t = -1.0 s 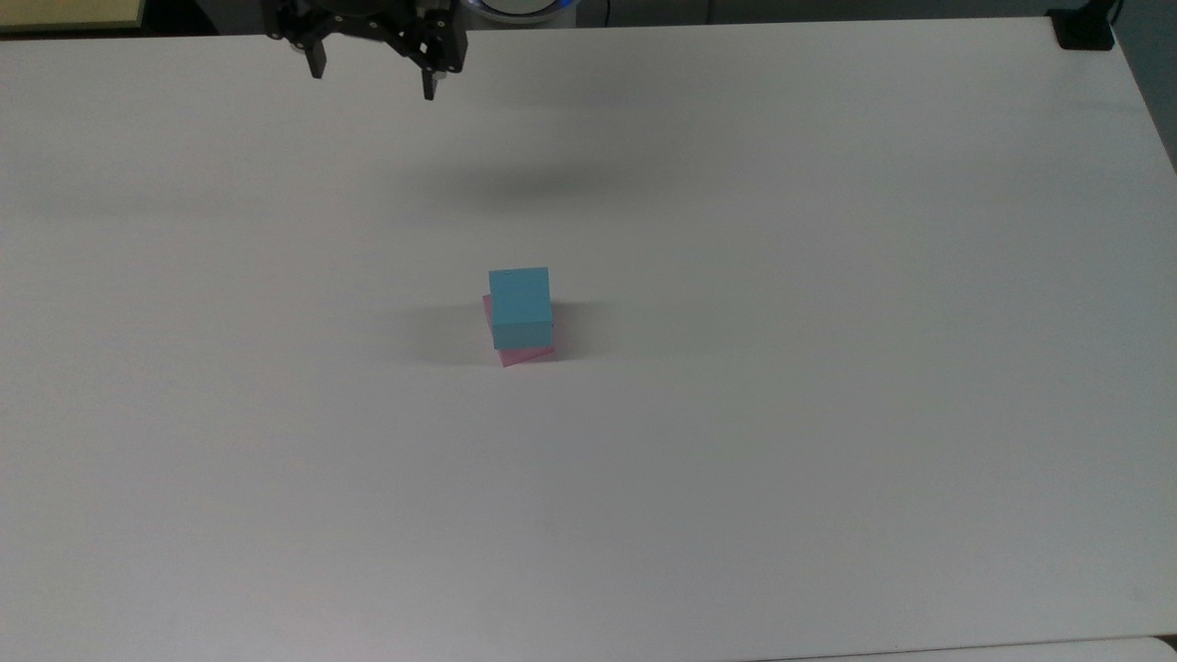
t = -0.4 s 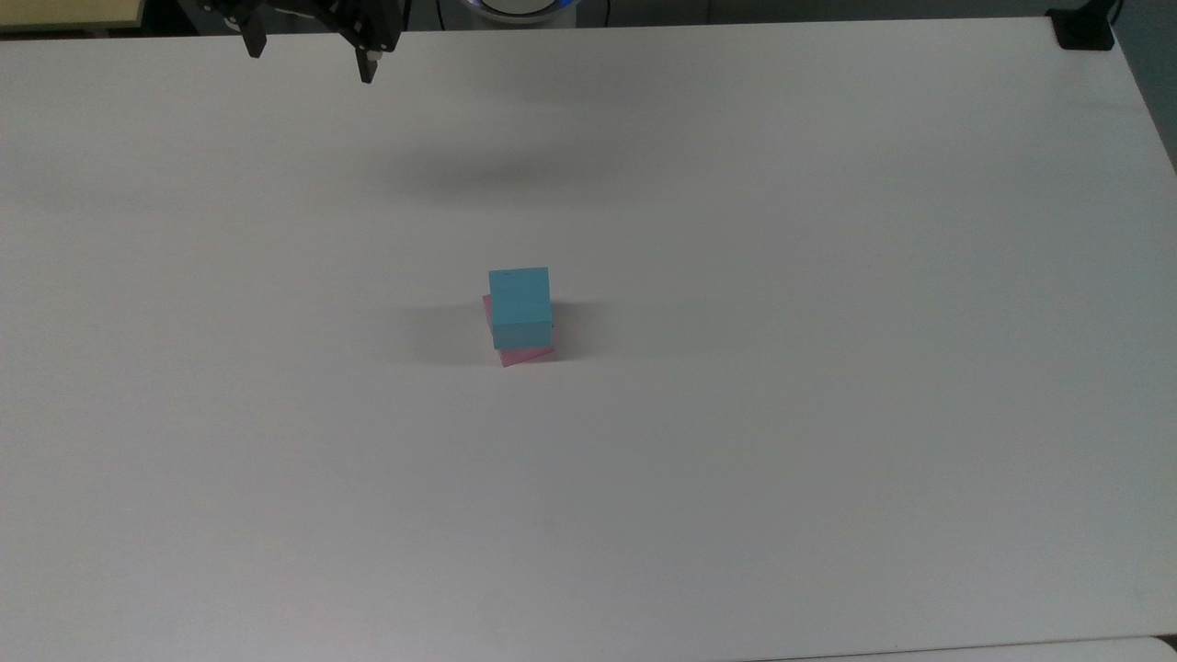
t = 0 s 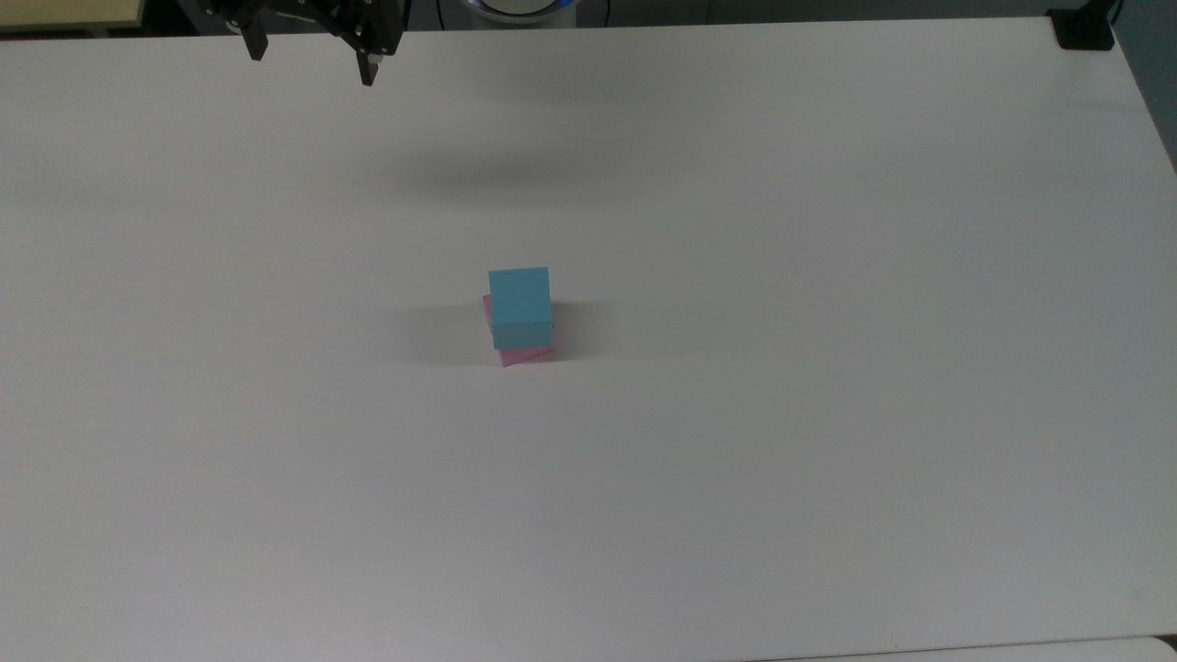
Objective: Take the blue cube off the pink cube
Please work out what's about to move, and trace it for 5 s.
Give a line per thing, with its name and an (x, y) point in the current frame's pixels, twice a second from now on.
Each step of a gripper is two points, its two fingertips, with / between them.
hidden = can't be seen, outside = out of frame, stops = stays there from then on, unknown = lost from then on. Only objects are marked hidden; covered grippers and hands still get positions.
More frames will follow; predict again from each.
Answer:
blue cube: (520, 309) (520, 309) (520, 309) (520, 309) (520, 306) (519, 301) (372, 254) (272, 281) (249, 321) (265, 329) (265, 329)
black robot gripper: (258, 59)/(366, 85) (321, 96)/(432, 115) (433, 207)/(538, 214) (461, 273)/(559, 279) (480, 294)/(567, 296) (484, 300)/(553, 299) (338, 254)/(408, 257) (238, 280)/(304, 285) (217, 320)/(286, 328) (222, 328)/(317, 332) (186, 239)/(291, 254)

